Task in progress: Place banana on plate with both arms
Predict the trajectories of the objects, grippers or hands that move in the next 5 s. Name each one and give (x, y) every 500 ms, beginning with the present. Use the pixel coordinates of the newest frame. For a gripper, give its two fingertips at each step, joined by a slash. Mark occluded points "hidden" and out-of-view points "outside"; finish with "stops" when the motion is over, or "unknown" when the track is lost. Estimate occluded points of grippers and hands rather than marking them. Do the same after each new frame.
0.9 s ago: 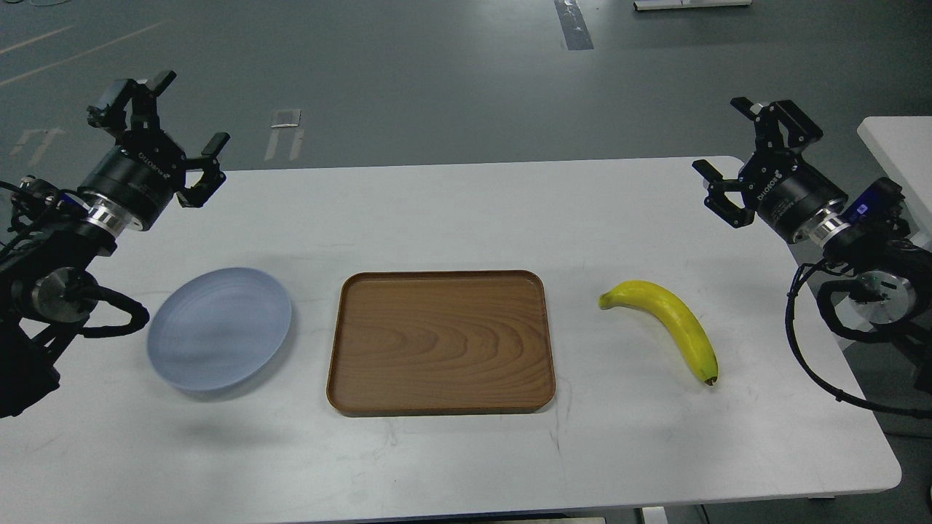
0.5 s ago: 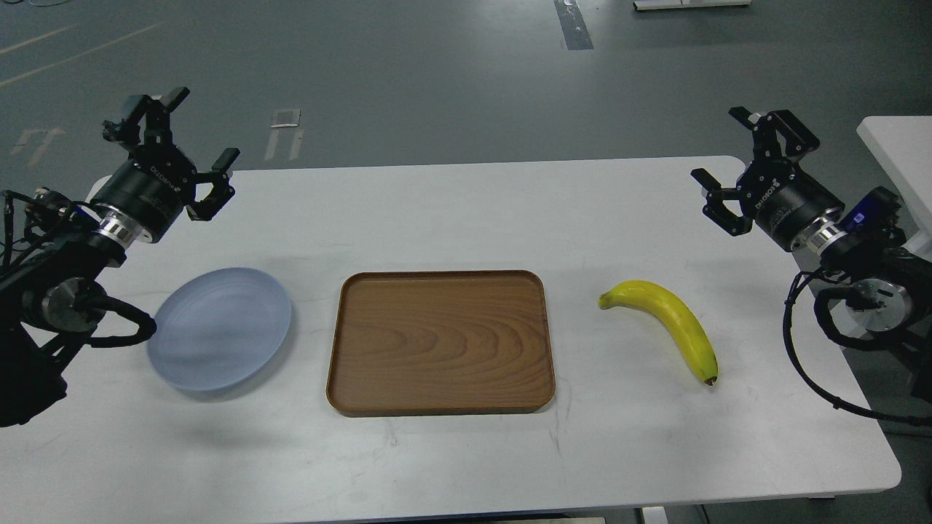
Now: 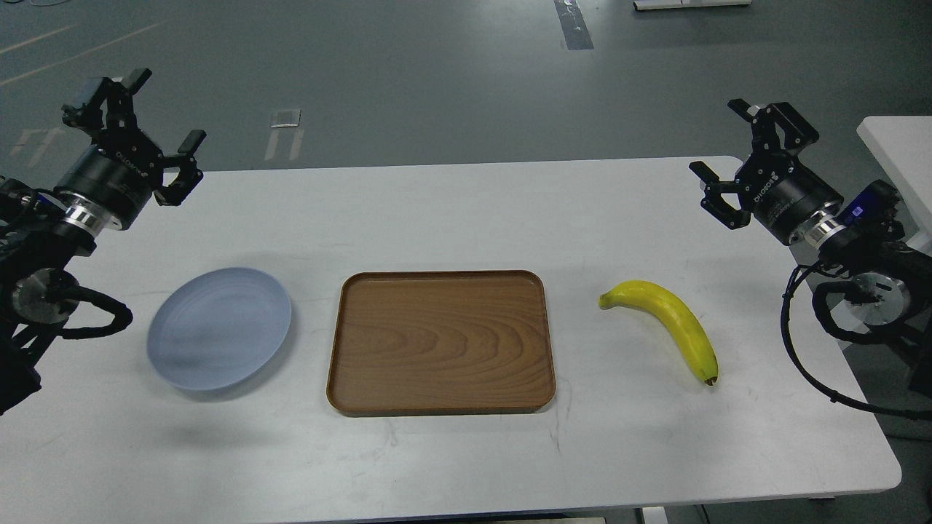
light blue plate: (220, 329) (220, 329) (220, 329) (220, 329) (226, 328) (254, 314) (385, 273) (452, 312) (454, 327) (454, 336) (454, 336)
robot's left gripper: (129, 67)/(186, 122) (268, 134)/(247, 160) (213, 282)/(166, 274) (177, 316)/(138, 313) (161, 324)/(161, 324) (172, 284)/(172, 284) (329, 211)/(329, 211) (409, 260)/(409, 260) (414, 277)/(414, 277) (424, 294)/(395, 276) (432, 167)/(399, 189)
robot's right gripper: (737, 103)/(698, 160) (739, 105)/(700, 162) (743, 106)/(704, 163) (742, 107)/(703, 164) (739, 107)/(700, 164) (741, 104)/(702, 161) (743, 103)/(704, 160) (745, 100)/(706, 158) (746, 101)/(706, 158) (745, 101)/(706, 159) (754, 97)/(715, 155)

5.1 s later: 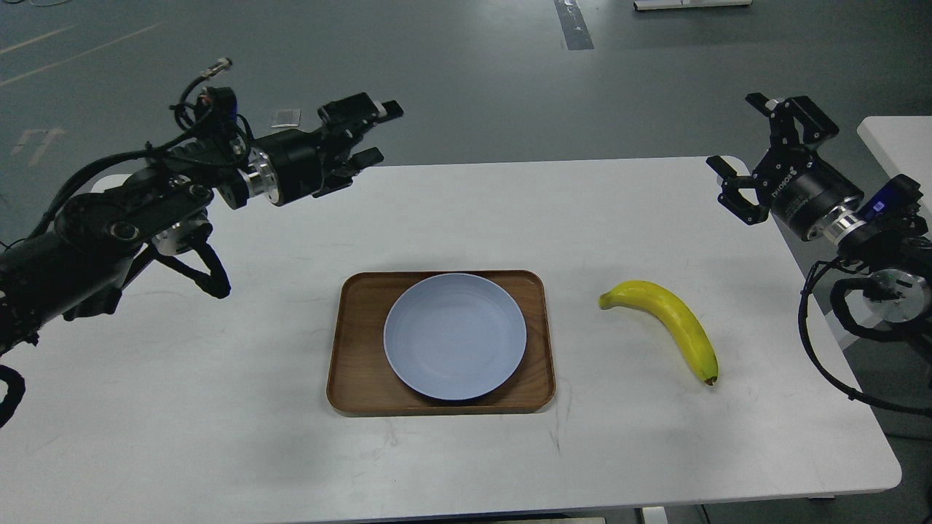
yellow banana: (671, 320) (671, 320) (671, 320) (671, 320) (671, 308) (671, 270) (521, 239) (474, 310) (465, 314) (457, 317) (456, 317)
robot's left gripper: (409, 119)/(388, 158) (161, 91)/(204, 147) (160, 103)/(204, 157) (172, 105)/(215, 160) (173, 105)/(216, 160) (168, 102)/(211, 157) (171, 96)/(214, 152) stops
robot's right gripper: (755, 97)/(715, 155) (722, 115)/(713, 169) (663, 252)/(705, 251) (671, 317)/(713, 299) (675, 328)/(680, 325) (678, 269)/(678, 268) (524, 246)/(525, 245) (482, 317)/(487, 313) (462, 315)/(476, 304) (452, 321)/(489, 295) (522, 124)/(553, 154)

